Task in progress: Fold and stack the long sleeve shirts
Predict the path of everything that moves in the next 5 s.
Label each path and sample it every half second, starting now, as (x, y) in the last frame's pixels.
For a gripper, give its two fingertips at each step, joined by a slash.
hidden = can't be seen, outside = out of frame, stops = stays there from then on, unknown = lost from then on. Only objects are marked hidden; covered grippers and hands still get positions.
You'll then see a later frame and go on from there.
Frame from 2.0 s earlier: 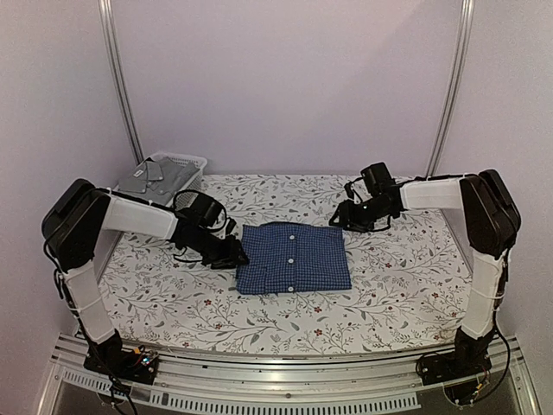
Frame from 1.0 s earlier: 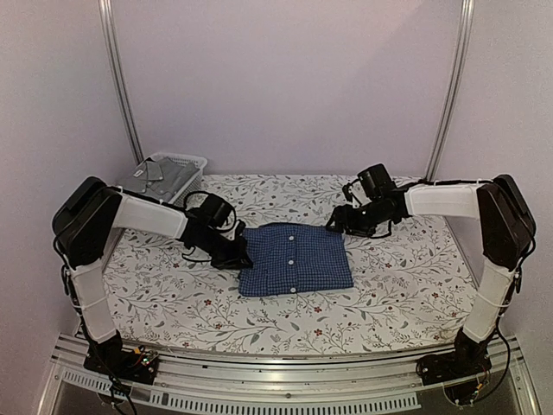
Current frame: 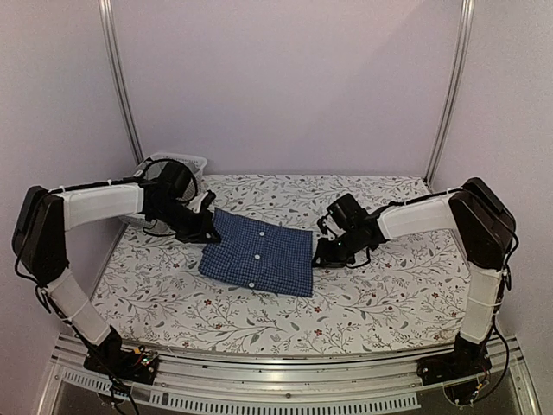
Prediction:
blue checked shirt: (258, 253) (255, 252) (253, 251) (252, 248) (245, 243) (231, 237) (221, 232) (223, 235) (228, 233) (268, 231) (343, 251)
robot's left gripper: (219, 241)/(219, 240) (216, 237)/(216, 237) (214, 237)/(215, 237) (212, 235)/(213, 235) (212, 224)/(212, 223) (215, 199)/(215, 199) (218, 194)/(218, 194) (212, 200)/(212, 200) (212, 205)/(212, 205) (284, 190)/(285, 190) (352, 252)/(353, 252)
robot's right gripper: (313, 264)/(319, 265) (313, 263)/(318, 263) (298, 245)/(302, 245) (298, 260)/(301, 260) (296, 260)/(298, 260) (254, 260)/(256, 261) (236, 260)/(241, 261) (246, 248)/(253, 249) (274, 231)/(285, 232) (330, 175)/(341, 178) (375, 185)/(388, 189)

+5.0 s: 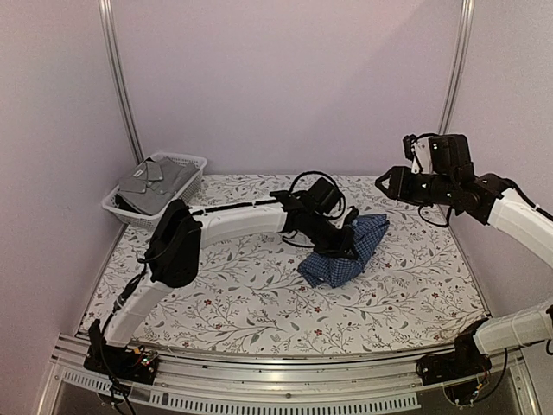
blue checked shirt: (346, 252) (308, 248) (270, 243) (240, 240) (228, 226) (212, 198) (220, 226) (233, 236) (256, 252) stops
robot's left gripper: (354, 255)/(354, 255) (287, 206)/(287, 206) (220, 214)/(220, 214) (209, 218)/(209, 218) (207, 206)/(207, 206) (223, 161)/(223, 161) (239, 187)/(239, 187) (255, 198)/(255, 198) (285, 216)/(305, 216) (210, 246)/(231, 240) (203, 248)/(221, 241)
robot's right gripper: (375, 183)/(388, 187) (366, 215)/(379, 218) (344, 240)/(356, 242) (282, 237)/(290, 238) (263, 243)/(268, 243) (208, 256)/(213, 257) (224, 264)/(230, 267) (283, 248)/(292, 253) (325, 230)/(340, 235) (303, 246)/(317, 247) (305, 265)/(309, 265)

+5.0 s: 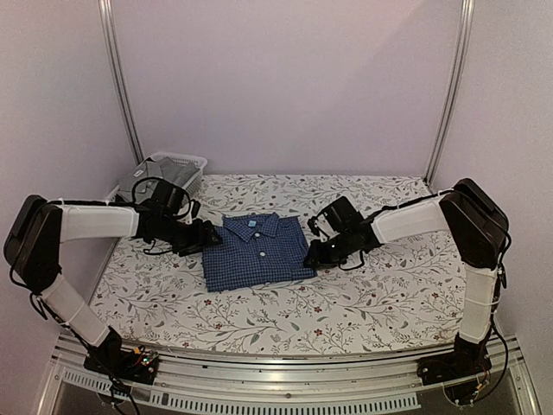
blue checked shirt: (258, 254) (284, 265) (287, 266) (287, 266) (292, 265) (293, 265) (293, 265) (293, 265) (321, 247) (361, 232) (364, 231)
robot's left gripper: (203, 248)/(221, 241) (218, 256)/(233, 251) (233, 245)/(241, 243) (240, 248)/(245, 247) (241, 249)/(243, 248) (232, 238)/(245, 235) (214, 215)/(237, 209) (209, 214)/(232, 208) stops
robot's right gripper: (305, 265)/(309, 265) (334, 288)/(338, 288) (332, 244)/(348, 247) (327, 246)/(334, 247) (338, 241)/(338, 241) (330, 242)/(356, 244) (270, 235)/(299, 234) (253, 260)/(277, 263) (288, 236)/(309, 243) (332, 217)/(353, 224) (327, 249)/(353, 255)

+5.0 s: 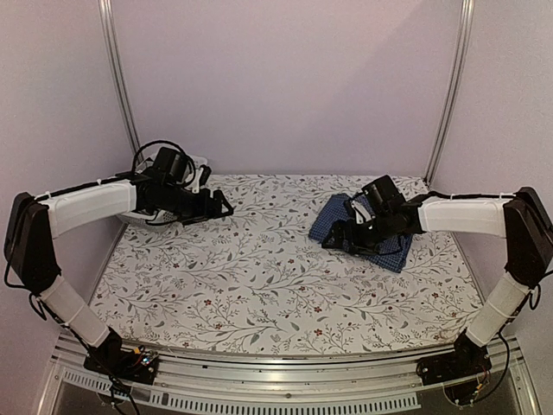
blue checked shirt: (364, 231) (364, 229) (362, 213) (368, 212) (368, 212) (373, 211) (389, 205) stops
robot's left gripper: (209, 217)/(232, 212) (211, 217)/(234, 212) (210, 216)/(233, 210) (209, 215)/(232, 210) (210, 212)/(233, 206) (209, 212)/(232, 206) (209, 213)/(232, 207) (214, 212)/(237, 206) (226, 212)/(251, 208) (212, 209)/(239, 207) (206, 206)/(233, 206)
robot's right gripper: (325, 245)/(351, 251) (350, 254)/(375, 265) (370, 225)/(392, 240) (372, 222)/(396, 235) (317, 201)/(340, 209) (308, 212)/(328, 220) (332, 201)/(351, 212) (331, 198)/(352, 209) (327, 190)/(353, 196) (364, 195)/(392, 199) (374, 198)/(404, 203)

